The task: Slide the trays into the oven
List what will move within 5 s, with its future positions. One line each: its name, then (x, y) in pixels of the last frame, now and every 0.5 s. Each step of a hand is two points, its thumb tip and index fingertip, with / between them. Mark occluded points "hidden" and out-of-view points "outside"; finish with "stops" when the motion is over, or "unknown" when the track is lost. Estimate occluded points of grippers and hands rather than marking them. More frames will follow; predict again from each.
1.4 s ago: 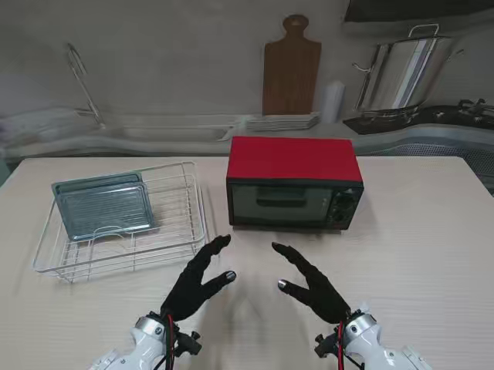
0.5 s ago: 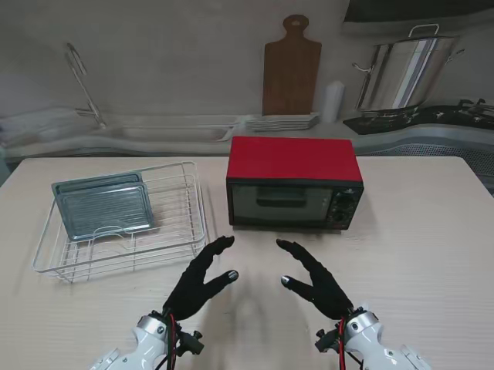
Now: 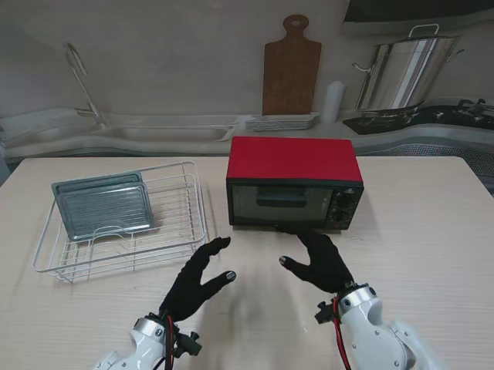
glass oven door with black handle: (281, 203) (281, 203) (281, 203) (281, 206) (282, 212) (282, 220) (282, 230) (282, 239) (281, 247) stops
right hand: (280, 259)/(276, 227) (280, 247)/(276, 215) (280, 235)/(276, 202) (280, 235)/(277, 202) (282, 245)/(280, 213) (284, 258)/(281, 227) (284, 275)/(280, 243) (286, 290)/(281, 258) (287, 302)/(281, 271) (287, 306)/(281, 277) (284, 308)/(277, 277)

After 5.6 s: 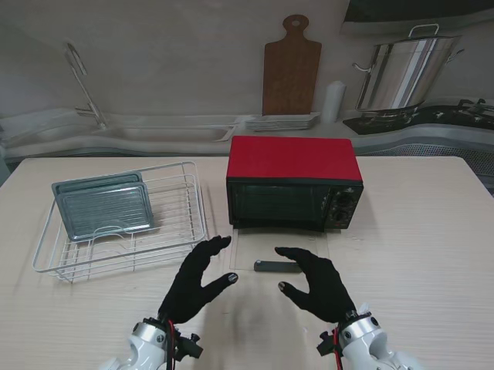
left hand: (237, 277)/(231, 237) (235, 270)/(228, 233) (233, 260)/(227, 224) (204, 244)/(198, 207) (151, 218)/(144, 187) (118, 210)/(112, 184) (90, 207)/(83, 185) (91, 207)/(83, 187) (90, 205)/(81, 184) (88, 209)/(82, 188) (83, 213)/(82, 192)
right hand: (279, 285)/(275, 249) (272, 262)/(270, 224) (268, 257)/(266, 215) (268, 253)/(266, 212) (270, 249)/(268, 209) (271, 248)/(269, 209) (272, 247)/(270, 209) (270, 247)/(268, 210) stops

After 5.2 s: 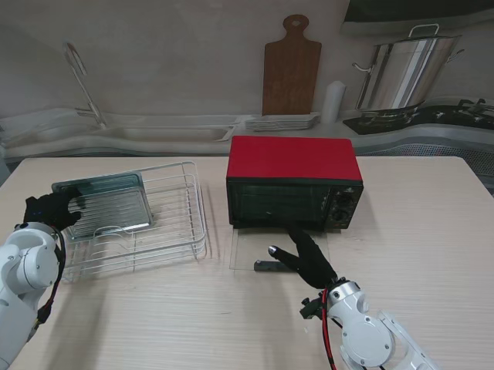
ribbed metal baking tray: (104, 213) (104, 216) (105, 211) (118, 205) (146, 209) (177, 216) (203, 223) (210, 227) (217, 232) (221, 235) (220, 238)
left hand: (81, 214)/(82, 193) (74, 208)/(82, 197) (70, 200)/(81, 193) (79, 196)/(90, 188) (106, 198)/(118, 189) (139, 201)/(152, 193) (167, 204)/(179, 196) (176, 206)/(188, 199) (185, 209)/(196, 202) (192, 214)/(203, 202) (194, 220)/(204, 195)
right hand: (269, 250)/(266, 213) (269, 250)/(266, 213) (269, 250)/(267, 214) (271, 250)/(268, 212) (266, 250)/(263, 213) (259, 251)/(256, 216) (253, 251)/(251, 220) (249, 251)/(249, 228) (245, 250)/(248, 236) (243, 249)/(247, 240) (243, 249)/(248, 240)

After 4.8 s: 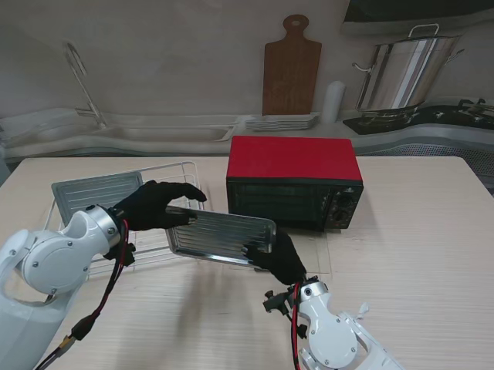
ribbed metal baking tray: (221, 237) (218, 239) (239, 229) (262, 223) (277, 224) (280, 225) stops
left hand: (195, 219)/(205, 200) (193, 220)/(202, 187) (187, 217)/(192, 181) (190, 220)/(191, 182) (207, 236)/(209, 198) (212, 236)/(214, 198) (215, 233)/(215, 196) (218, 235)/(221, 199) (223, 241)/(229, 205) (226, 243)/(233, 209) (224, 239)/(231, 203)
right hand: (243, 249)/(248, 240) (243, 248)/(249, 240) (262, 238)/(266, 236) (283, 232)/(286, 234) (297, 233)/(299, 236) (300, 234)/(302, 237) (300, 234)/(303, 238) (299, 234)/(302, 238) (302, 233)/(304, 237) stops

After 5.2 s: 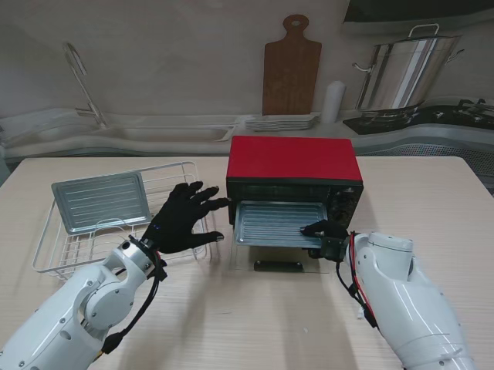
ribbed metal baking tray: (282, 224) (280, 222) (279, 220) (279, 218) (280, 216) (280, 215) stops
right hand: (301, 230)/(303, 234) (299, 227)/(301, 233) (299, 225)/(301, 231) (299, 224)/(301, 230) (299, 222)/(300, 229) (300, 220)/(300, 228) (302, 216)/(298, 228) stops

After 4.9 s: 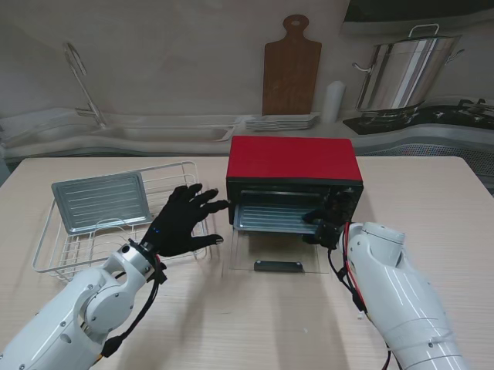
right hand: (303, 217)/(298, 227) (304, 210)/(292, 227) (306, 207)/(293, 228) (310, 209)/(296, 229) (312, 209)/(298, 230) (316, 211)/(300, 236) (321, 218)/(306, 240) (327, 227)/(313, 242) (338, 237)/(324, 241) (342, 243)/(330, 243) (326, 243)/(317, 236)

